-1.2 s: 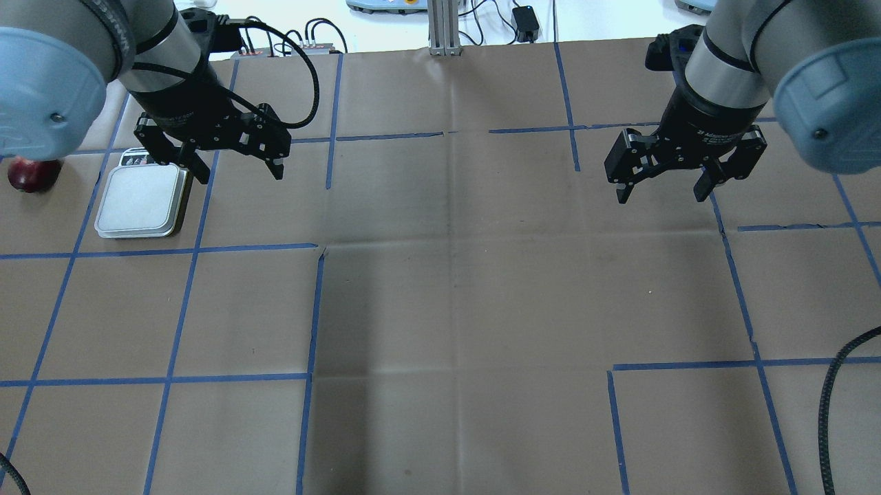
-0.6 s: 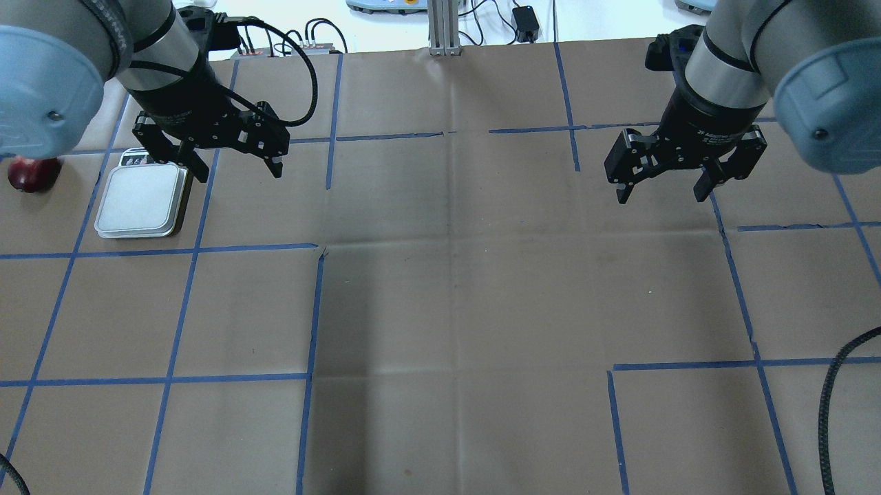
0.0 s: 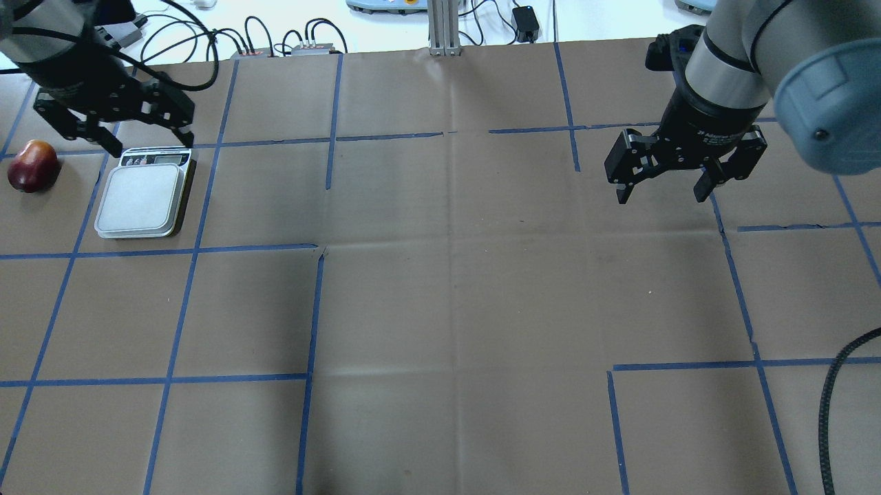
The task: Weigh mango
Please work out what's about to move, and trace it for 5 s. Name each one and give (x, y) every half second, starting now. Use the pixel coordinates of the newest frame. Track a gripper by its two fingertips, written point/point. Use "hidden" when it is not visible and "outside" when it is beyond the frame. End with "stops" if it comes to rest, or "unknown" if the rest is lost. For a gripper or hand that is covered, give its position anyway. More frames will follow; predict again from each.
dark red mango: (33, 166) (33, 166) (33, 166) (33, 166) (33, 166) (33, 166) (23, 162) (21, 153) (61, 159) (121, 185) (134, 179)
robot's left gripper: (128, 153)/(193, 144) (3, 136)/(60, 132) outside outside/(17, 130) (12, 155)/(48, 154) (26, 167)/(57, 166) (17, 162)/(42, 161) (3, 156)/(29, 149) (61, 165)/(90, 156) (120, 191)/(149, 184) (120, 178)/(155, 170)

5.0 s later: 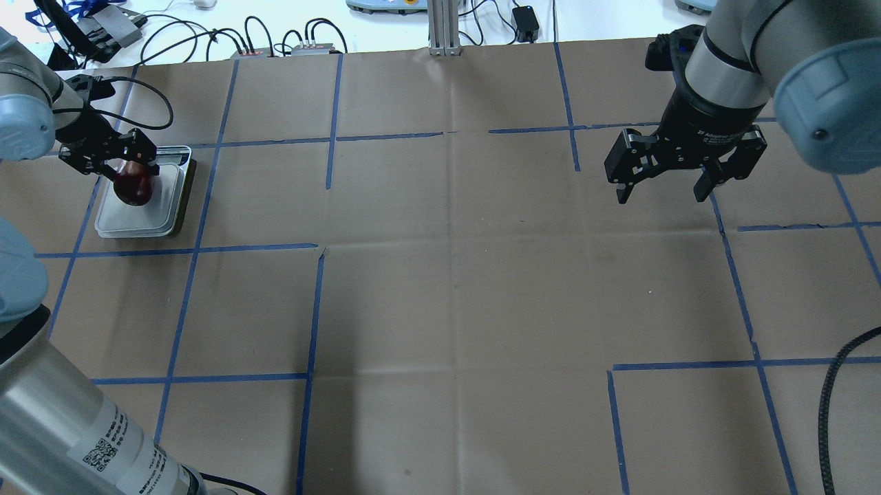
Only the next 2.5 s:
robot's left gripper: (122, 179)/(156, 172) (87, 148)/(134, 139) (76, 126)/(133, 111) (172, 132)/(236, 116) (212, 177)/(278, 164) (211, 187)/(278, 178)

